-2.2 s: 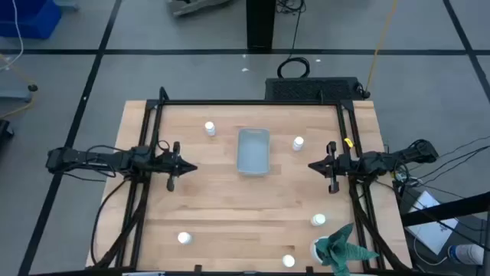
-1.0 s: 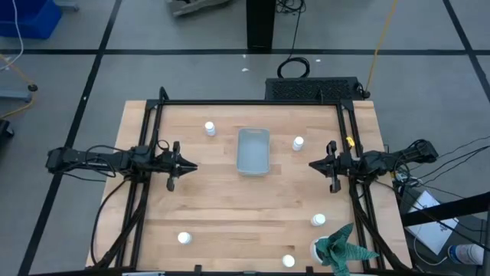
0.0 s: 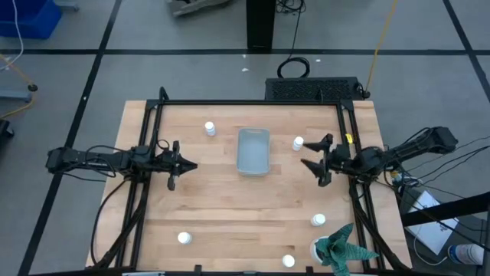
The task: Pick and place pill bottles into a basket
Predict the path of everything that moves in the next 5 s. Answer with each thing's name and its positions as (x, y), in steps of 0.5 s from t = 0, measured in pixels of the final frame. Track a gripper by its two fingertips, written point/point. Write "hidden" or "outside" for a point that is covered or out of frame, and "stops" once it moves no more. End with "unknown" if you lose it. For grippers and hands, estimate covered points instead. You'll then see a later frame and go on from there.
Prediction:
white pill bottle: (298, 143) (298, 143) (298, 143) (298, 143) (298, 143) (298, 143) (298, 143) (298, 143) (294, 139) (276, 128) hidden
robot's right gripper: (302, 158)/(304, 143) (285, 136)/(295, 126) (287, 125)/(298, 119) (290, 132)/(301, 125) (294, 139)/(304, 132) (293, 145)/(303, 138) (293, 144)/(302, 139) (295, 144)/(301, 140) (293, 139)/(299, 135) (277, 123)/(281, 119) (257, 130)/(260, 125)

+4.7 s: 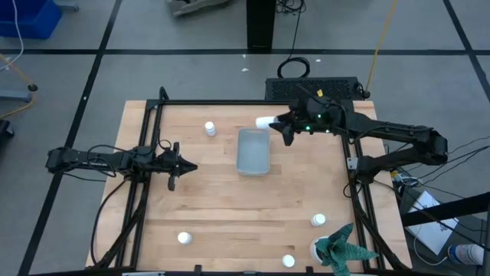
white pill bottle: (266, 123) hidden hidden hidden hidden hidden hidden hidden (257, 146) stops
robot's left gripper: (198, 167)/(198, 168) (198, 167)/(198, 168) (198, 167)/(198, 168) (198, 167)/(198, 169) (198, 167)/(198, 169) (198, 167)/(198, 169) (198, 167)/(198, 169) (198, 168)/(197, 169) (198, 163)/(198, 164) (197, 154)/(197, 155) (197, 147)/(197, 149)
robot's right gripper: (269, 123)/(272, 118) (254, 134)/(257, 129) (252, 129)/(257, 124) (254, 137)/(259, 132) (257, 144)/(261, 139) (256, 146)/(261, 140) (254, 146)/(260, 139) (257, 144)/(262, 137) (263, 150)/(263, 150) (270, 164)/(270, 164) (292, 173)/(292, 173)

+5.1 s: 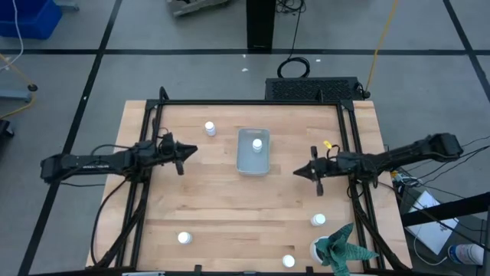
robot's left gripper: (197, 147)/(198, 149) (197, 134)/(201, 140) (203, 116)/(210, 124) (204, 106)/(213, 113) (206, 114)/(214, 121) (204, 117)/(212, 124) (205, 118)/(213, 126) (205, 119)/(213, 126) (204, 122)/(212, 130) stops

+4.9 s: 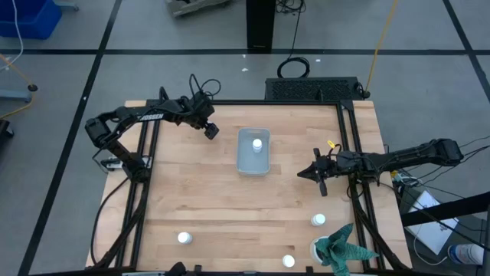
white pill bottle: hidden hidden hidden hidden (240, 141) (249, 148) (256, 157) (257, 161) stops
robot's left gripper: (207, 122)/(215, 130) (210, 124)/(215, 129) (215, 132)/(218, 137) (223, 128)/(225, 135) (239, 134)/(240, 143) (250, 140)/(250, 149) (258, 150)/(258, 159) (258, 155)/(257, 163) (259, 154)/(259, 164) (258, 148)/(257, 159) (245, 145)/(244, 151)

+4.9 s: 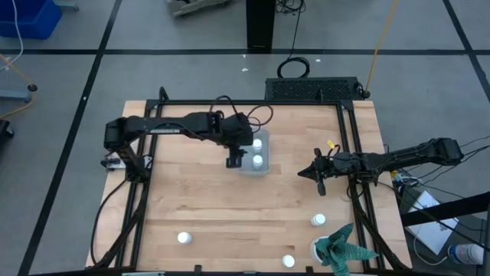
robot's left gripper: (247, 142)/(247, 151) (234, 157)/(234, 158) (211, 164)/(210, 166) (201, 172)/(201, 174) (197, 177)/(196, 179) (191, 178)/(190, 180) (190, 167)/(190, 169) stops
robot's right gripper: (299, 175)/(299, 175) (299, 175)/(299, 175) (297, 174)/(297, 174) (297, 172)/(297, 172) (297, 177)/(297, 177) (297, 175)/(297, 175) (297, 176)/(297, 176) (294, 201)/(291, 194) (283, 212)/(284, 200) (315, 203)/(324, 197) (316, 212)/(327, 207)

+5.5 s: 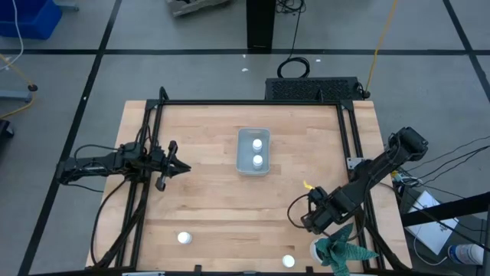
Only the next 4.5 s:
white pill bottle: hidden hidden hidden hidden (302, 189) (293, 167) (275, 150) (258, 143) (248, 135) (245, 128)
robot's right gripper: (315, 220)/(325, 214) (315, 220)/(325, 214) (314, 223)/(325, 218) (317, 222)/(325, 218) (309, 206)/(315, 201) (294, 170)/(299, 164) (276, 158)/(281, 151) (264, 144)/(267, 137) (250, 139)/(253, 132) (246, 131)/(248, 124)

